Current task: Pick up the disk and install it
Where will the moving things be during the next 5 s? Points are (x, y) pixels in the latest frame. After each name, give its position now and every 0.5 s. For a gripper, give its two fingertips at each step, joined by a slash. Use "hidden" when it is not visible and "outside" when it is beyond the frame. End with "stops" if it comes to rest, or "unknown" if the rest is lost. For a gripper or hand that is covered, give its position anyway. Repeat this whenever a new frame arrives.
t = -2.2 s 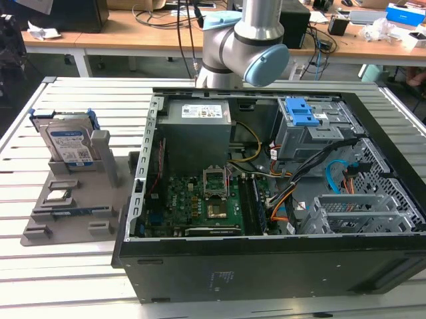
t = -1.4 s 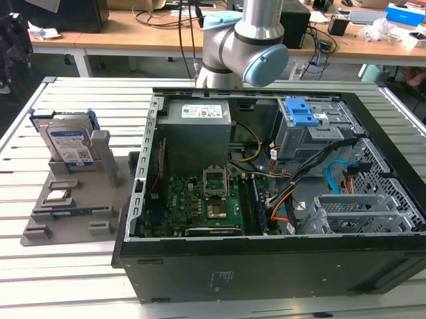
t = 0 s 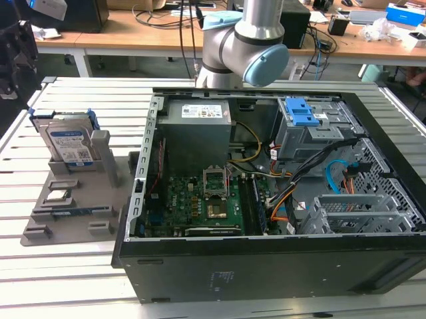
black two-finger gripper: (21, 110)/(33, 88) (25, 114)/(38, 94) (27, 117)/(40, 97) (29, 120)/(43, 100) (31, 122)/(45, 102) (33, 123)/(46, 104) (34, 124)/(47, 105) (36, 125)/(48, 106) (37, 127)/(49, 107) (40, 128)/(51, 109) (43, 131)/(54, 112)

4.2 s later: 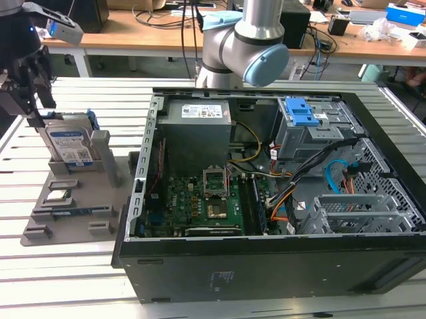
black two-finger gripper: (38, 127)/(50, 108) (41, 129)/(52, 111) (44, 131)/(55, 113) (47, 134)/(57, 116) (50, 138)/(59, 120) (52, 141)/(61, 124) (54, 140)/(62, 126) (56, 139)/(63, 128) (57, 138)/(63, 128) stops

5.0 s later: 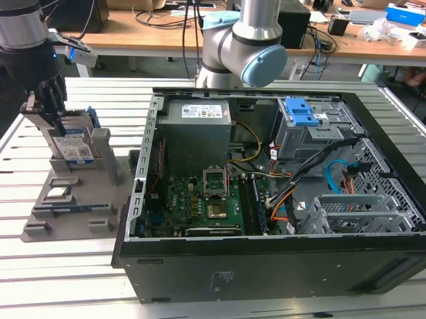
hard disk in blue caddy: (70, 138) (70, 138) (70, 138) (70, 137) (69, 134) (68, 130) (67, 127) (66, 124) (64, 121) (64, 119) (63, 116)
black two-finger gripper: (59, 136)/(63, 129) (59, 136)/(63, 129) (59, 136)/(63, 129) (58, 135)/(62, 127) (56, 131)/(60, 124) (54, 126)/(58, 119) (53, 123)/(57, 115) (51, 120)/(55, 113) (50, 117)/(54, 110) (48, 114)/(53, 107) (47, 112)/(51, 104)

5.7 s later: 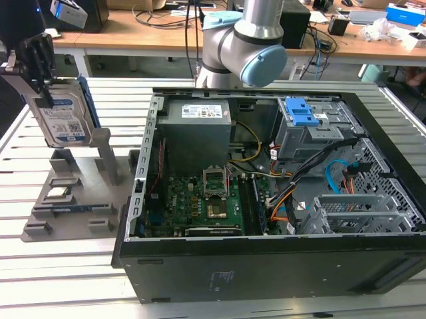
hard disk in blue caddy: (62, 113) (61, 112) (61, 111) (61, 110) (60, 108) (59, 106) (58, 104) (58, 103) (57, 101) (57, 99) (56, 98)
black two-finger gripper: (45, 108)/(50, 100) (45, 107)/(49, 99) (44, 106)/(49, 98) (44, 104)/(49, 97) (43, 102)/(48, 95) (42, 100)/(46, 93) (41, 98)/(45, 91) (40, 96)/(44, 89) (39, 94)/(44, 87) (38, 93)/(43, 85) (37, 91)/(42, 84)

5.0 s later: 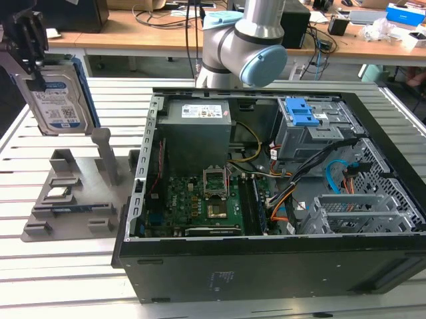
hard disk in blue caddy: (56, 98) (55, 95) (54, 93) (53, 91) (53, 88) (52, 86) (51, 84) (50, 81) (49, 78) (48, 74) (46, 70)
black two-finger gripper: (37, 91)/(42, 84) (36, 89)/(41, 81) (35, 86)/(40, 79) (34, 84)/(39, 76) (33, 81)/(37, 74) (32, 79)/(36, 71) (30, 76)/(35, 69) (29, 73)/(34, 66) (28, 70)/(32, 62) (26, 66)/(30, 59) (23, 61)/(28, 53)

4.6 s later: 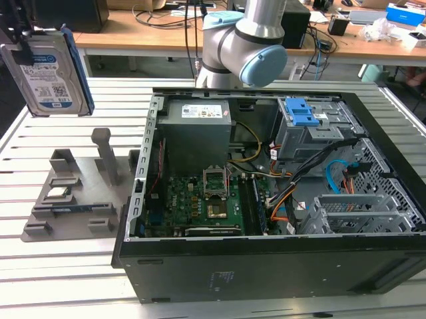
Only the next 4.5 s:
hard disk in blue caddy: (47, 74) (46, 69) (43, 62) (40, 52) (37, 42) (35, 36) (35, 34) (46, 34) (60, 35) (79, 35)
black two-finger gripper: (25, 65)/(30, 58) (23, 60)/(27, 52) (19, 52)/(24, 45) (14, 41)/(19, 34) (10, 30)/(15, 23) (6, 23)/(12, 16) (6, 21)/(11, 14) (19, 21)/(24, 14) (34, 22)/(39, 14) (57, 22)/(61, 15)

